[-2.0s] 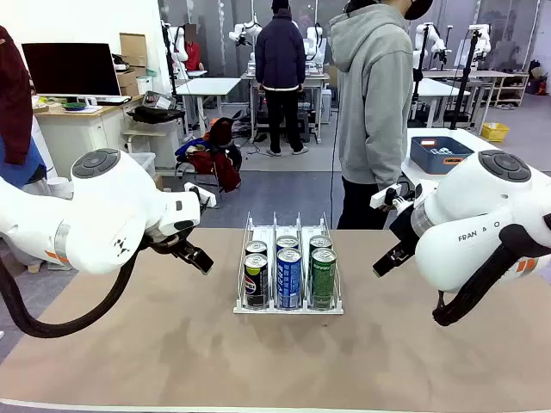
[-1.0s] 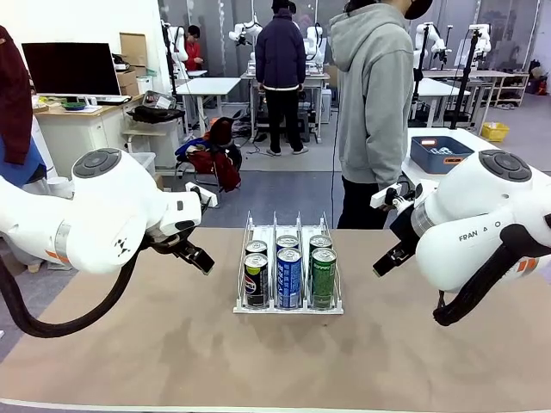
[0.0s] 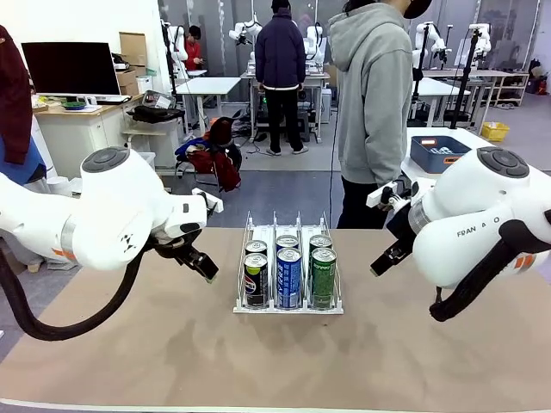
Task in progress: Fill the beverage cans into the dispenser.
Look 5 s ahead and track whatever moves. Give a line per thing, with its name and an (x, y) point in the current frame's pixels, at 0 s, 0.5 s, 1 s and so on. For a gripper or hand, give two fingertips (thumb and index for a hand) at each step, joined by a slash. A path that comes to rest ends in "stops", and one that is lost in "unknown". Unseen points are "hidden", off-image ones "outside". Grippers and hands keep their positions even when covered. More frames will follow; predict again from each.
robot's left gripper: (211, 283)/(186, 265) (198, 272)/(183, 254) (160, 222)/(159, 205) (149, 203)/(147, 190) (146, 188)/(148, 180) (124, 106)/(136, 113) (121, 82)/(121, 80) (127, 99)/(123, 90) (126, 95)/(122, 87) (128, 89)/(117, 79) (129, 94)/(119, 83)
robot's right gripper: (398, 254)/(373, 273) (387, 244)/(372, 266) (425, 193)/(418, 209) (440, 178)/(432, 192) (437, 156)/(430, 165) (462, 84)/(463, 78) (476, 64)/(473, 56) (477, 61)/(468, 59) stops

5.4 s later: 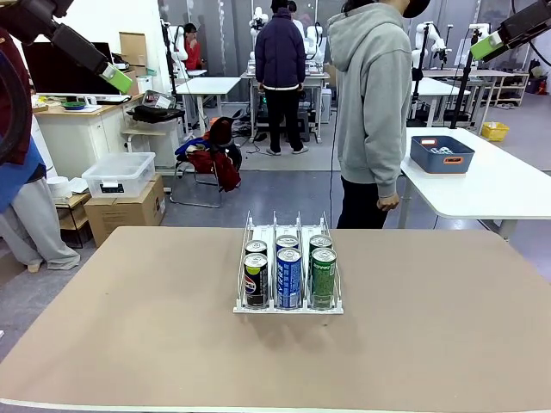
blue plastic basket: (442, 155) (442, 155) (442, 155) (439, 129) (431, 120) (414, 125) (364, 140) (315, 154) (289, 159) (277, 160) (278, 159)
blue Pocari Sweat can: (442, 152) (442, 152) hidden hidden hidden hidden hidden hidden (274, 156) stops
hand on the left: (398, 204)/(393, 207) (427, 162)/(423, 170) (455, 152)/(460, 160) (452, 126)/(457, 133) (432, 116)/(438, 123) (394, 117)/(400, 126) (332, 127)/(333, 138) (269, 136)/(266, 149) (242, 142)/(235, 154) (230, 145)/(221, 157) (230, 142)/(223, 155)
hand on the right: outside outside outside (419, 107)/(428, 107) (423, 107)/(431, 109) (422, 111)/(429, 114) (388, 124)/(397, 130) (354, 137)/(366, 146) (333, 138)/(344, 155) (323, 136)/(335, 157) (323, 134)/(336, 153)

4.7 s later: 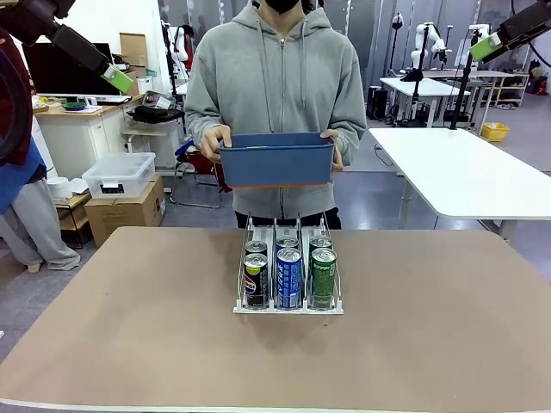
blue plastic basket: (276, 160) (279, 158) (285, 158) (291, 157) (292, 155) (295, 149) (301, 149) (307, 155) (301, 157) (306, 160) (307, 160)
blue Pocari Sweat can: (270, 156) (272, 153) (273, 153) hidden (279, 116) (251, 79) (178, 108) (179, 121) (184, 125) stops
hand on the left: (228, 145)/(220, 157) (231, 140)/(224, 154) (252, 135)/(244, 148) (279, 129)/(278, 144) (275, 112)/(278, 128) (253, 88)/(255, 101) (190, 102)/(167, 126) (191, 114)/(169, 139) (196, 116)/(174, 142) (201, 114)/(179, 141) (200, 113)/(179, 141)
hand on the right: (322, 135)/(334, 155) (324, 133)/(337, 152) (329, 132)/(343, 151) (335, 134)/(348, 152) (336, 133)/(349, 152) (338, 128)/(352, 148) (343, 126)/(358, 147) (347, 129)/(361, 149) (344, 134)/(358, 155) (349, 138)/(364, 158) (351, 138)/(367, 158)
robot's left gripper: (128, 91)/(117, 81) (128, 91)/(117, 81) (128, 91)/(117, 81) (128, 91)/(117, 81) (128, 91)/(117, 81) (128, 91)/(117, 81) (128, 91)/(117, 81) (129, 91)/(118, 81) (129, 91)/(118, 81) (141, 94)/(127, 82) (165, 104)/(147, 89)

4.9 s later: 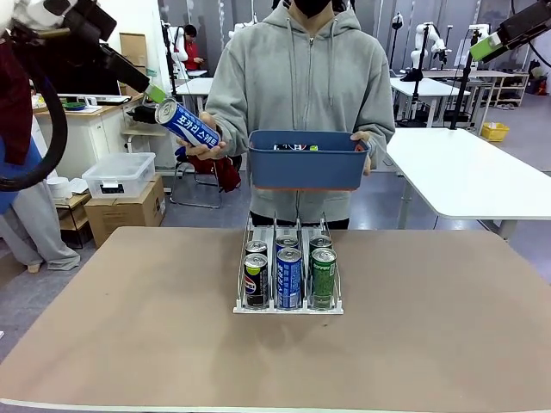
blue plastic basket: (307, 160) (307, 160) (307, 159) (309, 159) (310, 158) (309, 156) (308, 154) (307, 153) (307, 153) (297, 150) (298, 147)
black Pepsi can: (296, 153) (297, 153) (297, 152) (298, 152) (299, 151) (298, 150) (297, 148) (296, 148) (296, 147) (288, 144) (289, 141)
hand on the left: (201, 114)/(179, 141) (199, 112)/(176, 138) (197, 110)/(174, 135) (197, 111)/(174, 136) (197, 111)/(174, 137) (196, 111)/(174, 137) (196, 112)/(174, 139) (200, 110)/(172, 145) (238, 128)/(232, 162) (241, 126)/(239, 158) (244, 123)/(241, 155)
hand on the right: (351, 138)/(367, 158) (352, 138)/(367, 158) (352, 138)/(368, 158) (353, 137)/(368, 158) (354, 137)/(369, 157) (353, 136)/(369, 156) (352, 134)/(367, 154) (351, 133)/(366, 153) (350, 132)/(366, 153) (342, 128)/(357, 149) (343, 125)/(358, 147)
robot's left gripper: (161, 101)/(144, 86) (175, 116)/(155, 100) (186, 128)/(166, 111) (185, 128)/(172, 118) stops

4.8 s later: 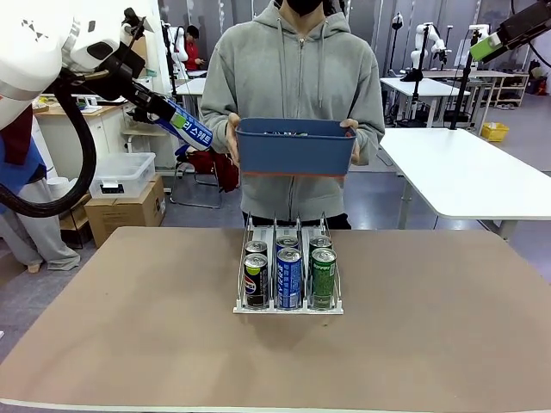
blue plastic basket: (295, 147) (302, 148) (307, 149) (307, 151) (307, 153) (307, 154) stops
blue Pocari Sweat can: (182, 124) (189, 150) (195, 179) (198, 206) (199, 210) (235, 245) (263, 271) (273, 280) (274, 279) (275, 279) (280, 276)
black Pepsi can: (287, 141) (293, 142) (298, 143) (297, 145) (297, 147) stops
hand on the left: (238, 121)/(238, 155) (252, 125)/(246, 156) (263, 128)/(252, 157) (262, 132)/(251, 159) (262, 134)/(251, 161) (262, 135)/(252, 161) (263, 135)/(253, 162) stops
hand on the right: (341, 125)/(356, 146) (347, 126)/(361, 147) (352, 127)/(364, 149) (350, 129)/(363, 151) (350, 130)/(363, 152) (350, 131)/(363, 153) (351, 131)/(365, 153) stops
robot's left gripper: (182, 126)/(169, 117) (183, 127)/(170, 119) (198, 175)/(179, 168) (204, 205)/(186, 196) (203, 207)/(186, 198) (237, 244)/(218, 229) (275, 272)/(258, 252) (279, 284)/(264, 264) (276, 290)/(261, 269) (279, 284)/(266, 264) (287, 279)/(273, 261)

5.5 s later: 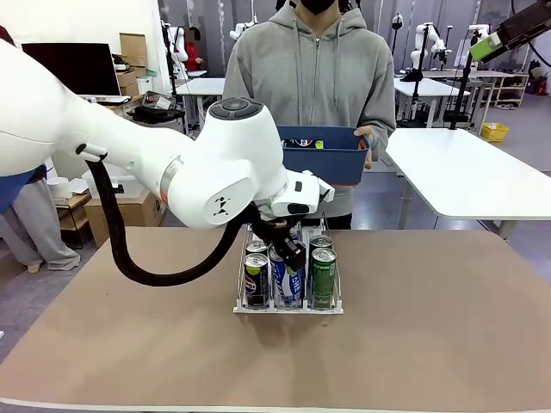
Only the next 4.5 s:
robot's left gripper: (292, 273)/(277, 256) (290, 268)/(275, 254) (295, 270)/(279, 256) (297, 280)/(280, 264) (301, 269)/(275, 247) (298, 257)/(270, 233) (300, 259)/(273, 237) (279, 233)/(255, 214) (214, 159)/(197, 145) (177, 111)/(161, 101)

